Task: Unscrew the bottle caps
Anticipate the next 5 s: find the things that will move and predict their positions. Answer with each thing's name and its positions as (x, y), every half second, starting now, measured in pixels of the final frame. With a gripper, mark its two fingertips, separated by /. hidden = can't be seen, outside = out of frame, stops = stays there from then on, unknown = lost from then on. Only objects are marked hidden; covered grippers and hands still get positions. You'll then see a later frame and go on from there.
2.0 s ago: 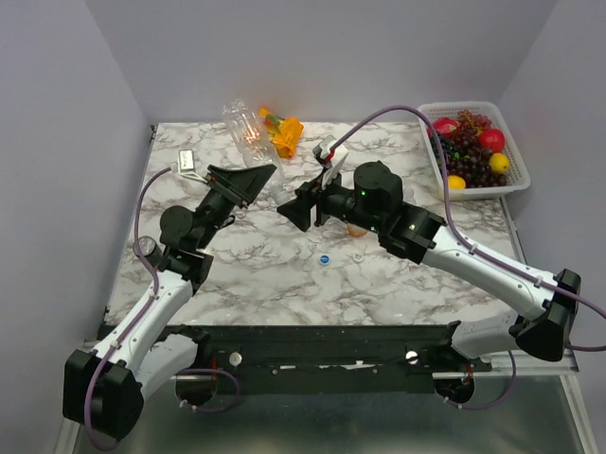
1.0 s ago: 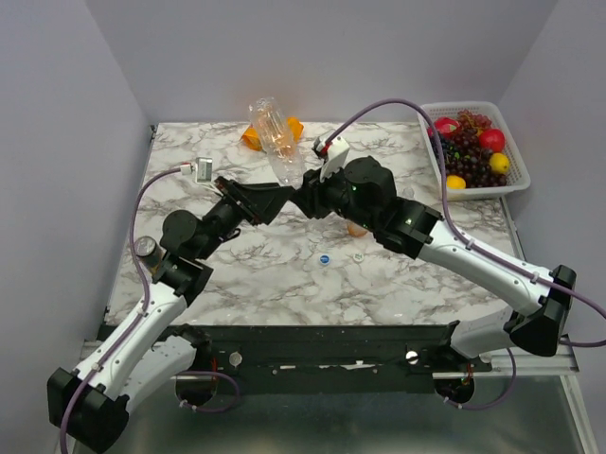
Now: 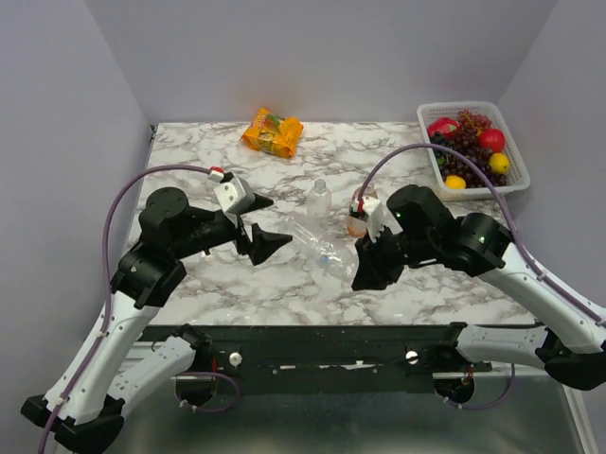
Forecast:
clear plastic bottle: (320, 248) (328, 299) (329, 316) (328, 307) (327, 280) (310, 255) (304, 245) (300, 247) (300, 253) (302, 259) (303, 274)
blue and white bottle cap: hidden hidden hidden hidden (365, 274) (348, 233) (339, 218) (332, 218) (329, 223) (330, 230) (334, 246)
robot's left gripper: (275, 203)/(293, 236) (313, 275)/(310, 311) (318, 298)/(312, 327) (318, 307)/(313, 326) (312, 273)/(316, 293) (296, 249)/(305, 270) (290, 243)/(301, 263) (290, 239)/(307, 269) (299, 249)/(308, 268) (308, 261)/(310, 280) (314, 283)/(309, 301)
robot's right gripper: (354, 285)/(359, 277) (363, 327)/(366, 321) (365, 336)/(367, 330) (364, 335)/(367, 326) (362, 276)/(379, 261) (350, 223)/(366, 214) (339, 216)/(344, 213) (331, 219)/(335, 216) (326, 222)/(330, 218) (327, 234)/(329, 226) (331, 260)/(329, 247)

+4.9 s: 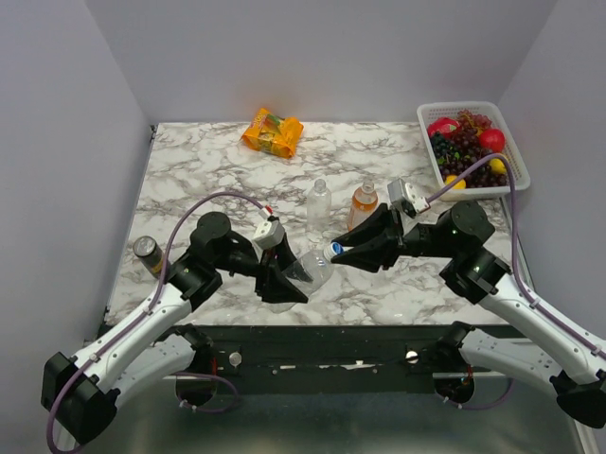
clear plastic bottle: (303, 278) (304, 258) (302, 247) (297, 245) (297, 246) (296, 246) (299, 253) (302, 277) (304, 277) (300, 251) (296, 243)
blue and white bottle cap: (334, 250) (333, 230) (330, 218) (326, 212) hidden hidden (323, 221) (327, 240) (331, 242) (322, 218) (315, 209)
robot's left gripper: (313, 281)/(309, 299) (312, 266)/(313, 284) (298, 241)/(307, 259) (291, 243)/(304, 258) (291, 244)/(304, 260) (290, 243)/(303, 259) (300, 256)/(308, 274) (314, 284)/(313, 302) (314, 286)/(313, 303) (304, 251)/(311, 269) (292, 244)/(304, 260)
robot's right gripper: (330, 257)/(329, 245) (330, 262)/(332, 238) (342, 241)/(356, 220) (324, 217)/(338, 212) (316, 213)/(328, 211) (317, 209)/(322, 208) (318, 221)/(321, 216) (322, 246)/(321, 238) (325, 249)/(325, 239) (336, 249)/(344, 226) (326, 225)/(335, 218)

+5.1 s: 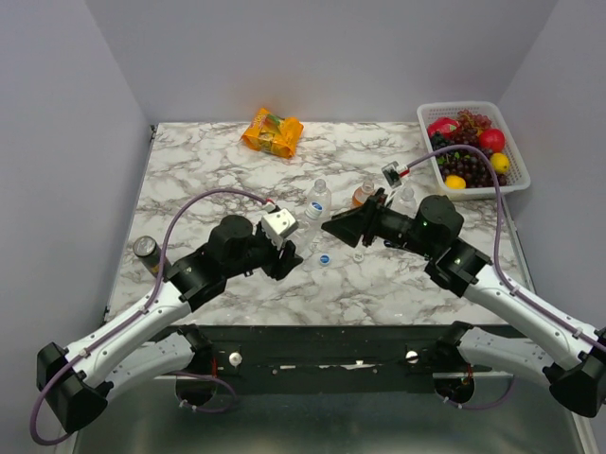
clear plastic bottle: (295, 242) (296, 243) (298, 245) (298, 246) (300, 258) (304, 276) (304, 270) (300, 248) stops
blue and white bottle cap: (314, 208) (317, 209) hidden hidden hidden hidden (327, 237) (320, 217) stops
robot's left gripper: (291, 244)/(303, 259) (291, 245)/(304, 260) (293, 246)/(305, 261) (295, 247)/(307, 263) (306, 266)/(313, 285) (315, 297)/(312, 315) (313, 276)/(316, 295) (294, 248)/(306, 264) (294, 250)/(306, 265) stops
robot's right gripper: (323, 223)/(331, 217) (313, 215)/(323, 210) (311, 215)/(321, 211) (313, 212)/(318, 210) (312, 231)/(314, 224) (323, 261)/(321, 252) (338, 253)/(343, 231) (332, 224)/(341, 219) (321, 221)/(329, 217) (316, 221)/(324, 218) (314, 219)/(322, 216)

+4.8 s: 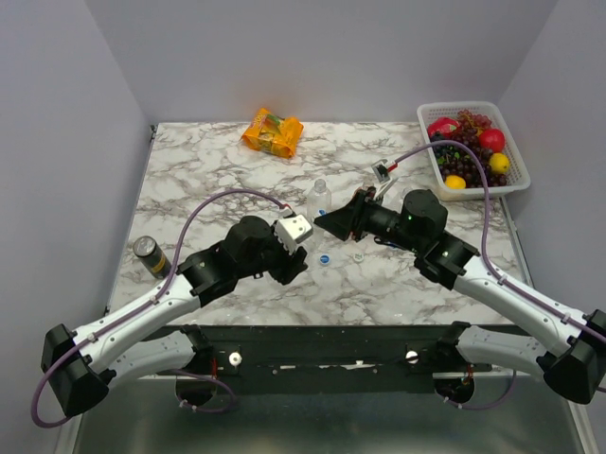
clear plastic bottle: (301, 247) (302, 251) (304, 257) (307, 269) (306, 265) (302, 247) (301, 247) (302, 248) (302, 249) (302, 250) (304, 255)
blue and white bottle cap: (321, 214) hidden hidden hidden (329, 232) (322, 215) (321, 213) hidden (324, 222) hidden hidden
robot's left gripper: (296, 251)/(308, 267) (300, 252)/(311, 269) (308, 266)/(314, 284) (316, 286)/(315, 305) (315, 274)/(317, 292) (297, 248)/(308, 263) (298, 252)/(309, 267) (300, 256)/(310, 271) stops
robot's right gripper: (315, 220)/(323, 217) (315, 217)/(321, 215) (317, 231)/(320, 225) (326, 257)/(325, 247) (330, 261)/(332, 238) (330, 234)/(341, 223) (320, 224)/(332, 216) (315, 218)/(326, 212) (314, 218)/(325, 211) (319, 218)/(333, 211) (317, 223)/(322, 219)

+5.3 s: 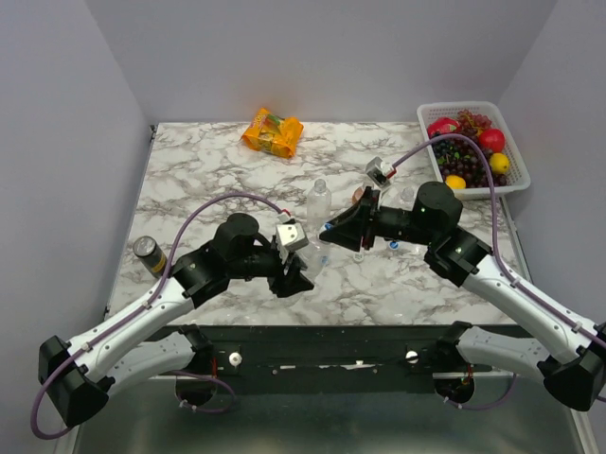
clear plastic bottle: (306, 263) (288, 240) (260, 206) (230, 193) (227, 194) (228, 196) (231, 199) (243, 205) (265, 216) (282, 229) (285, 233)
robot's left gripper: (309, 269)/(315, 287) (318, 278)/(319, 297) (263, 208)/(278, 222) (222, 194)/(243, 202) (223, 199)/(244, 207) (227, 200)/(247, 209) (230, 202)/(249, 211) (244, 207)/(261, 219) (275, 221)/(287, 236) (290, 233)/(300, 249) (289, 236)/(299, 252)
robot's right gripper: (321, 233)/(323, 227) (339, 231)/(340, 222) (317, 236)/(320, 225) (271, 251)/(278, 245) (268, 257)/(276, 252) (269, 255)/(279, 249) (268, 256)/(285, 245) (279, 228)/(293, 215) (314, 187)/(324, 173) (294, 205)/(301, 193) (290, 207)/(293, 201)

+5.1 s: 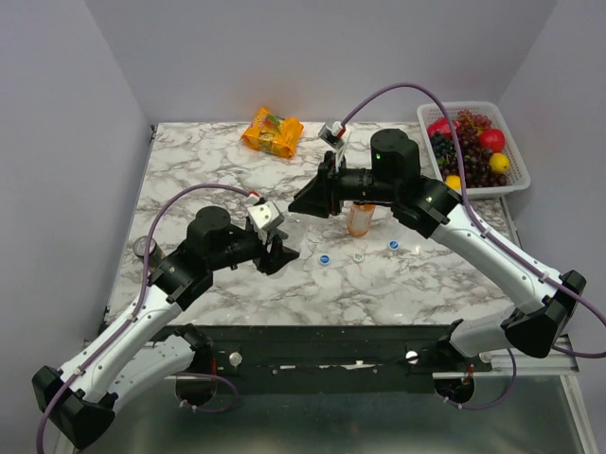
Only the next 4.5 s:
clear plastic bottle: (285, 234) (286, 234) (282, 223) (273, 209) stops
robot's left gripper: (288, 236)/(299, 252) (277, 222)/(298, 250) (220, 199)/(254, 215) (203, 197)/(239, 206) (204, 197)/(241, 206) (207, 197)/(243, 206) stops
robot's right gripper: (290, 206)/(293, 200) (294, 198)/(298, 192) (281, 194)/(288, 189) (263, 181)/(270, 177) (259, 184)/(266, 179) (260, 185)/(267, 181) (256, 191)/(275, 180) (256, 187)/(279, 173) (299, 156)/(327, 144) (403, 165)/(434, 164)

